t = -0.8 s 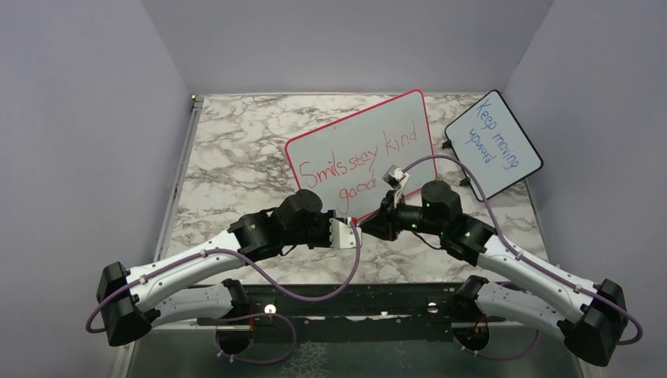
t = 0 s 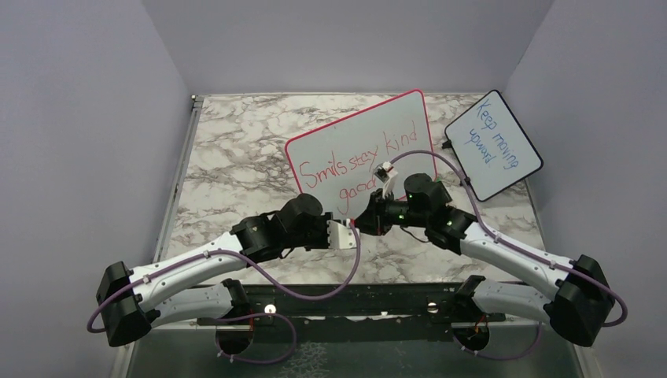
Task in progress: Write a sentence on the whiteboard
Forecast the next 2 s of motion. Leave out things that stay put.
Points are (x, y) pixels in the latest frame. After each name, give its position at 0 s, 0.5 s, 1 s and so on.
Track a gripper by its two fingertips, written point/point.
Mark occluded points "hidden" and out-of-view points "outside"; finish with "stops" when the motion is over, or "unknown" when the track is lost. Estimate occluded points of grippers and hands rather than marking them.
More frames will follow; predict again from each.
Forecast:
marker with red cap: (368, 222) (367, 232) (367, 246) (365, 251) (365, 253)
robot's left gripper: (337, 230)/(337, 230) (351, 203)/(353, 216) (304, 153)/(330, 180) (264, 169)/(296, 185) (222, 192)/(255, 198)
robot's right gripper: (349, 226)/(351, 225) (362, 231)/(364, 230) (366, 244)/(368, 243) (377, 238)/(391, 235) (427, 194)/(455, 196)

